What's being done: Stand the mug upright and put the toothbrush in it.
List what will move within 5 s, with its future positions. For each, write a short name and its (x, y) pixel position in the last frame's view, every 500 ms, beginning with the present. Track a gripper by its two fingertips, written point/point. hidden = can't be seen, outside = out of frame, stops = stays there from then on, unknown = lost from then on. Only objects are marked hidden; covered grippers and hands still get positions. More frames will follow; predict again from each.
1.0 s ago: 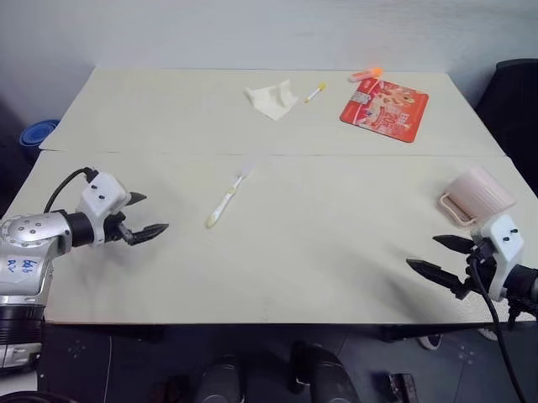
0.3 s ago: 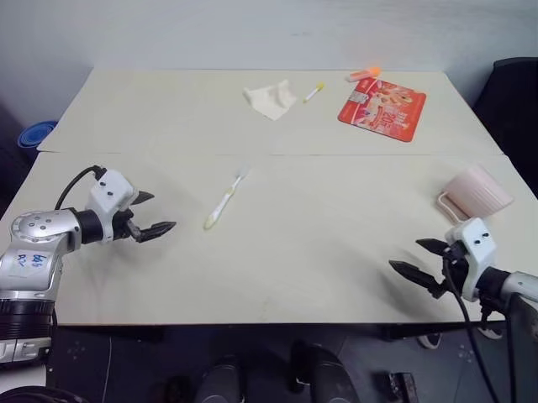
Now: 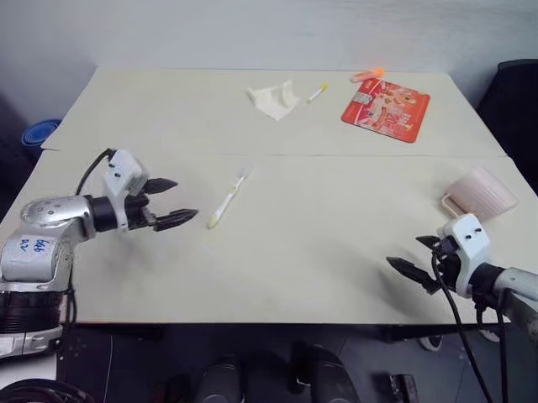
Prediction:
pink mug: (477, 196) (477, 196) (469, 193) (462, 189) (453, 185) (367, 151) (293, 175) (301, 182) (305, 186) (313, 186) (316, 186)
white and yellow toothbrush: (228, 197) (228, 197) hidden hidden (214, 201) (214, 201) (214, 201) (214, 201) (215, 201) (223, 197) (231, 183)
left gripper: (198, 211)/(178, 184) (282, 238)/(276, 192) (288, 231)/(282, 186) (285, 225)/(277, 180) (283, 214)/(275, 168) (276, 191)/(260, 150) (245, 199)/(227, 160) (245, 199)/(227, 163) (227, 183)/(201, 165) (235, 192)/(216, 180) (248, 177)/(235, 170)
right gripper: (386, 258)/(415, 238) (408, 213)/(434, 200) (427, 202)/(454, 185) (422, 199)/(449, 180) (418, 192)/(444, 174) (337, 158)/(367, 145) (267, 178)/(304, 168) (271, 222)/(292, 202) (302, 222)/(325, 192) (306, 218)/(324, 177) (314, 215)/(333, 177)

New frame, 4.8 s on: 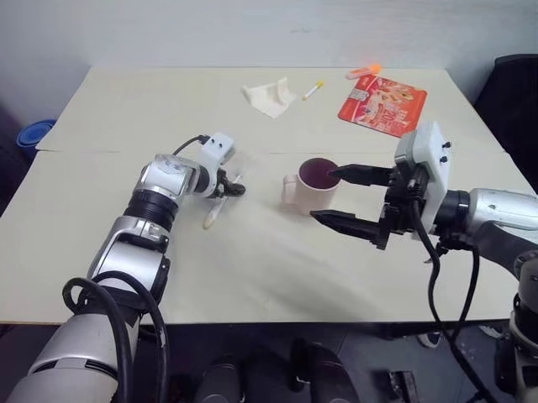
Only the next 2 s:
pink mug: (316, 186) (316, 186) (316, 186) (315, 182) (305, 178)
white and yellow toothbrush: (225, 196) (239, 164) (285, 114) (341, 94) (333, 130)
left gripper: (245, 191)/(229, 182) (252, 156)/(244, 151) (294, 104)/(290, 101) (348, 81)/(344, 79) (346, 112)/(342, 108)
right gripper: (309, 213)/(327, 173) (321, 217)/(342, 183) (335, 217)/(361, 188) (351, 211)/(382, 187) (358, 211)/(393, 190)

